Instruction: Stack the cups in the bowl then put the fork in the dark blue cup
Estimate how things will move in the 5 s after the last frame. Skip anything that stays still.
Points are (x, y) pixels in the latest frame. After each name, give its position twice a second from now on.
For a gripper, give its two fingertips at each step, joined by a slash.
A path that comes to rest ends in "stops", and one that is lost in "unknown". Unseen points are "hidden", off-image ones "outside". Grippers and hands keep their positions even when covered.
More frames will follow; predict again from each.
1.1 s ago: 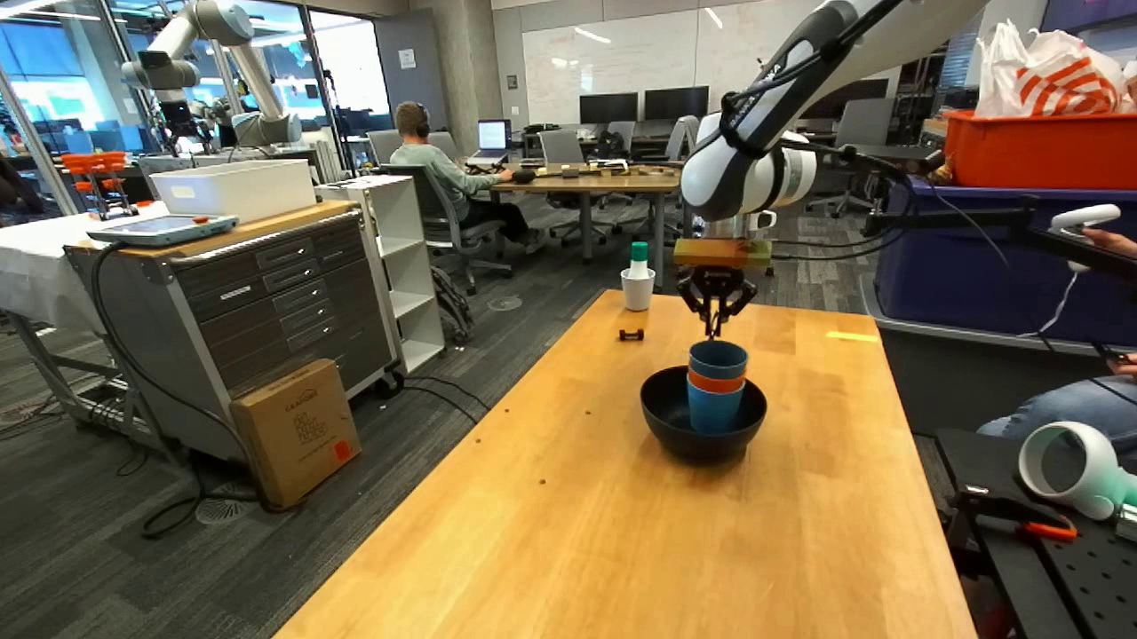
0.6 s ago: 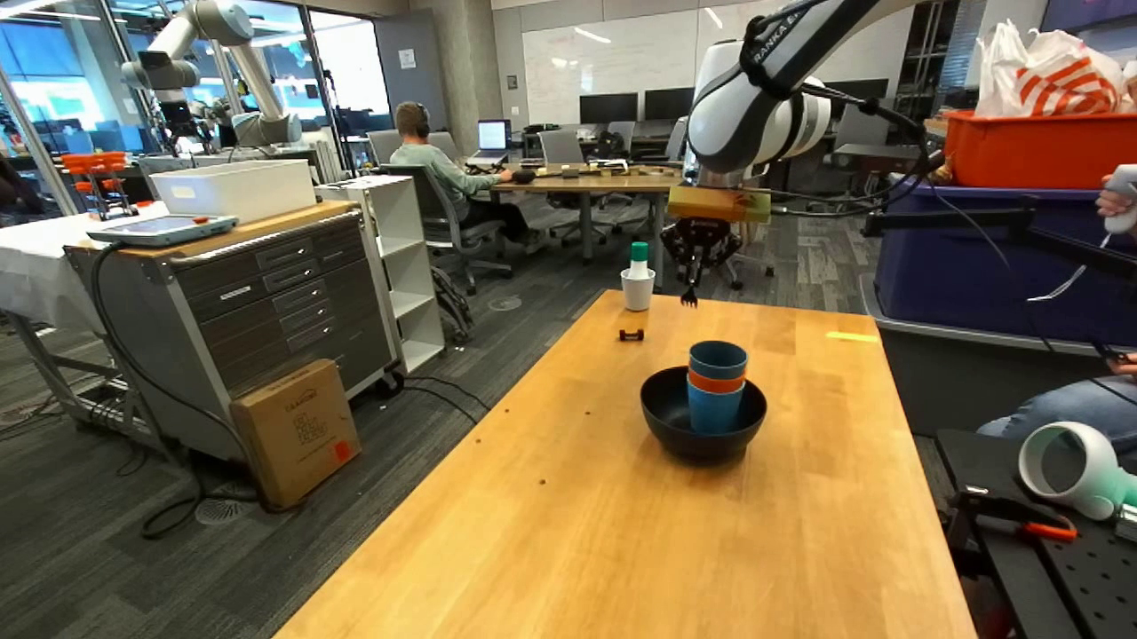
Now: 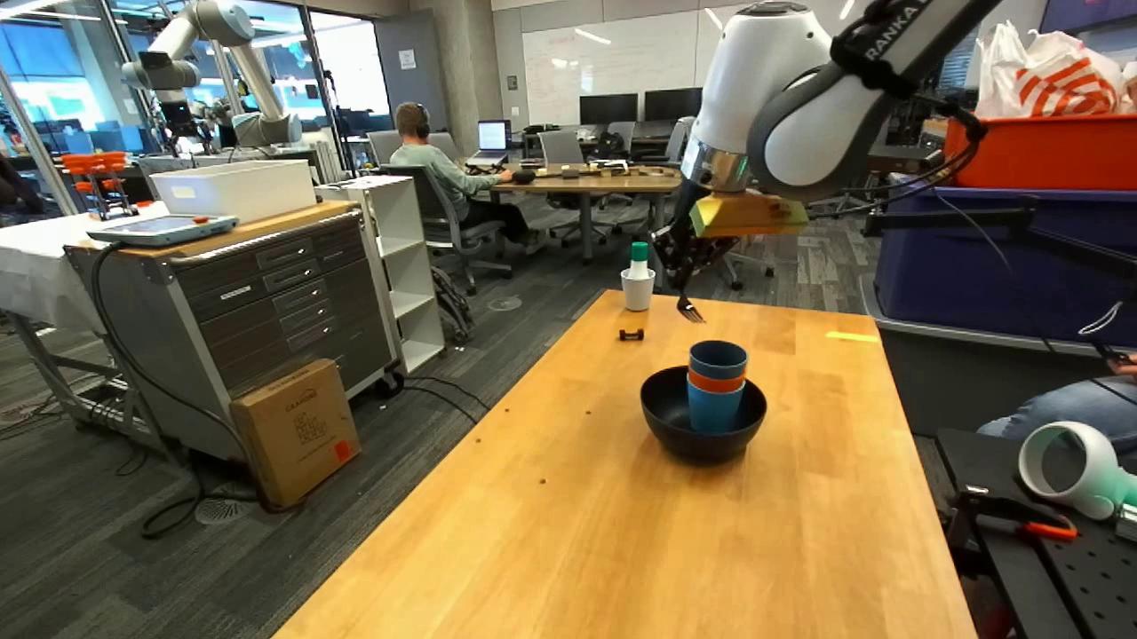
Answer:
black fork: (679, 291) (684, 299) (691, 316) (697, 289) (701, 284) (703, 311) (703, 309) (702, 301) (712, 310) (710, 330) (702, 346)
gripper: (681, 285)/(673, 286) (686, 298)/(679, 300) (696, 322)/(691, 324) (689, 292)/(684, 293) (702, 274)/(697, 276) (703, 310)/(698, 311) (692, 302)/(687, 303) (697, 288)/(692, 290) (712, 310)/(707, 312) (722, 320)/(709, 327) (733, 314)/(702, 331)

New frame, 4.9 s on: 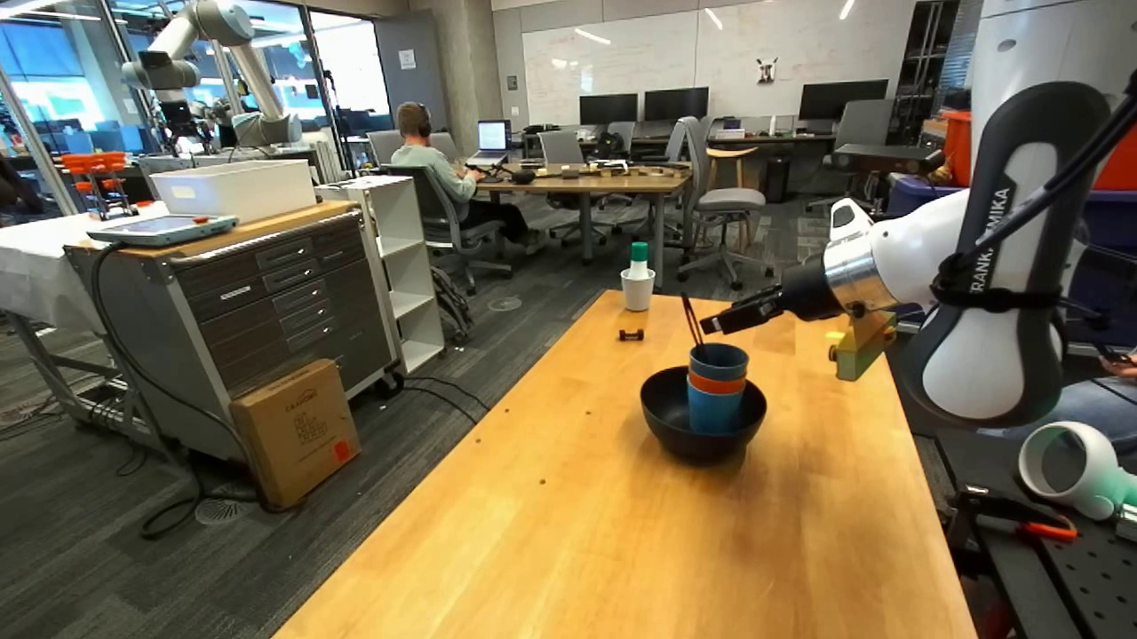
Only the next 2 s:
gripper: (731, 313)/(703, 330) (726, 317)/(694, 336) (722, 311)/(688, 326) (740, 316)/(703, 331) (780, 332)/(743, 351)

